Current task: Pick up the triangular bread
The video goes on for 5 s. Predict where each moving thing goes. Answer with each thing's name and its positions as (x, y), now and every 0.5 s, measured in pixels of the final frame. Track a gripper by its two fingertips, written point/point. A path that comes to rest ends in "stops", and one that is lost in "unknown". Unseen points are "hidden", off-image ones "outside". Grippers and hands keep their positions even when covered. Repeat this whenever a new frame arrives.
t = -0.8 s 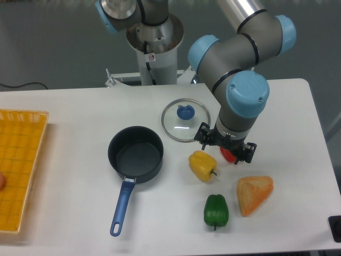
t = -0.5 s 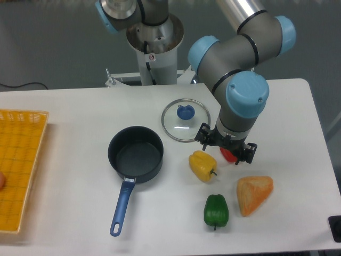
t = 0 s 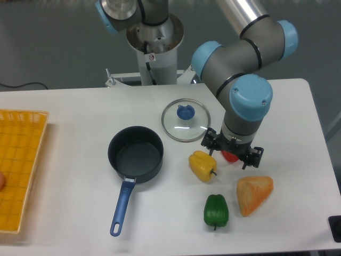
triangular bread: (254, 194) (254, 194) (254, 194) (254, 194) (254, 194) (253, 194) (250, 194) (246, 192) (241, 181) (235, 164) (232, 155)
gripper: (242, 166)/(212, 154) (251, 170)/(221, 158) (256, 183)/(226, 171) (262, 191)/(234, 180) (266, 195)/(238, 184) (265, 194)/(238, 183) (258, 191)/(244, 184) (249, 186)/(247, 185) (245, 175)/(243, 174) (241, 158)/(239, 157) (234, 142)/(232, 141)

